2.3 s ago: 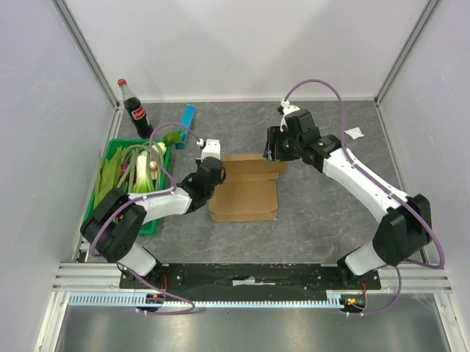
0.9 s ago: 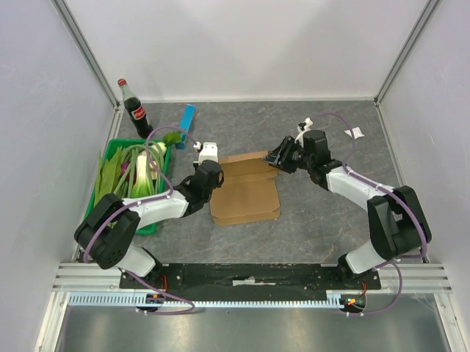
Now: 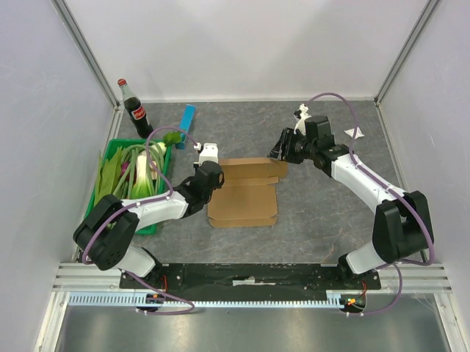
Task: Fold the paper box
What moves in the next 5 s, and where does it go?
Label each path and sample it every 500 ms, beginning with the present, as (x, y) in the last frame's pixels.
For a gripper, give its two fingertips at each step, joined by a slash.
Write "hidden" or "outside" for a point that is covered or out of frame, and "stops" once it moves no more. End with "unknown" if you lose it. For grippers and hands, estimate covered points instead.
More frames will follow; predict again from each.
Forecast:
robot's right gripper: (269, 155)/(277, 157) (265, 157)/(270, 158) (263, 157)/(267, 159) (263, 162)/(263, 162) (265, 160)/(270, 169) (279, 180)/(285, 181) (277, 180)/(284, 182) (277, 180)/(281, 181) (271, 177)/(273, 178) (262, 181)/(266, 182) (265, 182)/(268, 183)

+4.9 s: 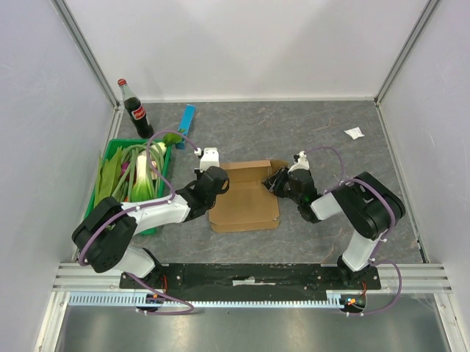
robot's right gripper: (264, 181)/(267, 182) (275, 181)/(286, 182) (288, 162)/(298, 156) (278, 166)/(281, 162) (274, 170)/(274, 170) (272, 181)/(278, 178) (275, 181)/(279, 179) (274, 181)/(274, 181) (263, 185)/(271, 182) (257, 185)/(268, 177) (262, 186)/(270, 181)

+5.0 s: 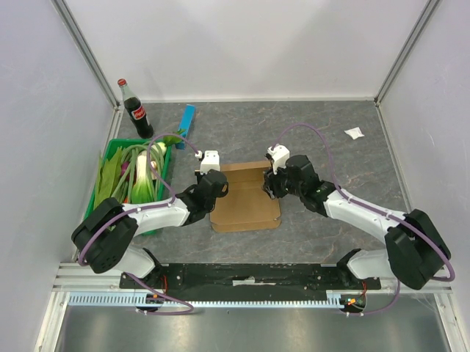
robot's right gripper: (263, 187)/(271, 181) (299, 167)/(314, 164) (282, 180)/(291, 175) (269, 178)/(277, 171) (264, 177)/(272, 170) (269, 171)/(269, 171) (269, 172)/(269, 172) (270, 174)/(270, 174) (270, 178)/(285, 174) (276, 186)/(288, 182) (262, 183)/(274, 179)

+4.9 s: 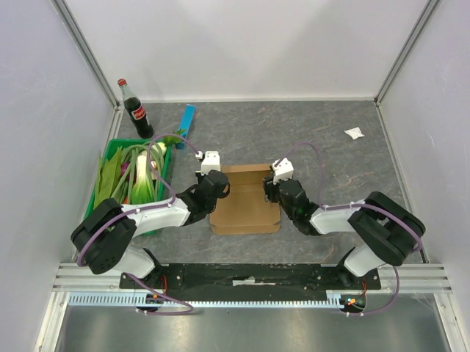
brown cardboard box: (245, 199) (245, 198) (245, 198) (245, 198) (245, 197) (244, 195) (242, 192) (244, 190) (252, 190) (232, 202) (230, 197)
robot's left gripper: (215, 179)/(215, 179) (206, 181)/(220, 182) (205, 194)/(220, 195) (225, 217)/(236, 221) (234, 222)/(245, 227) (242, 224)/(256, 239) (249, 222)/(254, 230) (263, 214)/(263, 214) (248, 164)/(248, 164) (229, 168)/(229, 168) (222, 167)/(222, 167)
robot's right gripper: (264, 183)/(276, 179) (266, 183)/(283, 178) (273, 198)/(289, 197) (280, 213)/(290, 214) (274, 212)/(275, 212) (276, 211)/(276, 211) (276, 212)/(276, 212) (285, 168)/(299, 173) (307, 157)/(328, 159) (254, 202)/(271, 185) (245, 188)/(256, 179)

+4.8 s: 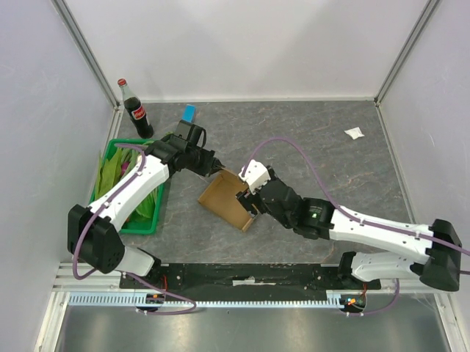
brown cardboard box: (230, 199) (230, 192) (228, 189) (247, 178) (251, 181) (248, 185) (247, 182) (246, 178) (249, 176) stops
robot's left gripper: (223, 167)/(223, 167) (216, 171)/(222, 156) (191, 167)/(205, 161) (192, 160)/(210, 160) (202, 151)/(215, 157) (214, 148)/(219, 153) (219, 152)/(219, 152) (215, 151)/(215, 151) (217, 148)/(217, 148) (222, 149)/(222, 149) (221, 149)/(221, 149)
robot's right gripper: (244, 196)/(260, 181) (256, 177)/(258, 175) (246, 179)/(247, 177) (263, 161)/(263, 161) (268, 163)/(268, 163) (266, 164)/(266, 164) (265, 165)/(268, 157) (334, 103)/(359, 108) (344, 130)/(355, 130) (349, 133)/(356, 130) (350, 136)/(355, 134)

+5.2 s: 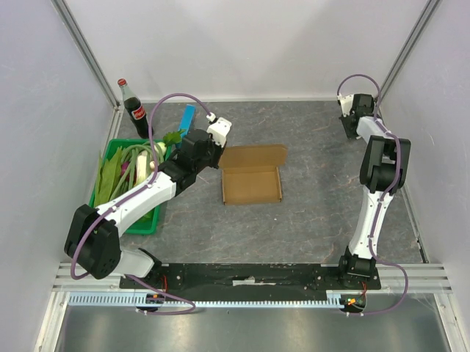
small white packet: (354, 133) (342, 144) hidden hidden (325, 162) (327, 163) (301, 175) (260, 186) (253, 189) (248, 191) (248, 191)
robot's left gripper: (221, 149)/(221, 149) (221, 150)/(221, 150) (222, 151)/(222, 151) (225, 153)/(225, 153) (225, 153)/(225, 153) (225, 153)/(225, 153) (226, 154)/(226, 154) (227, 155)/(227, 155) stops
robot's right gripper: (354, 136)/(355, 136) (346, 134)/(346, 134) (311, 170)/(311, 170) (314, 157)/(336, 159) (315, 159)/(333, 161) (325, 162)/(330, 163) (303, 170)/(308, 171) (250, 193)/(255, 192) (289, 163)/(308, 160) (286, 167)/(296, 160) (287, 160)/(294, 153)

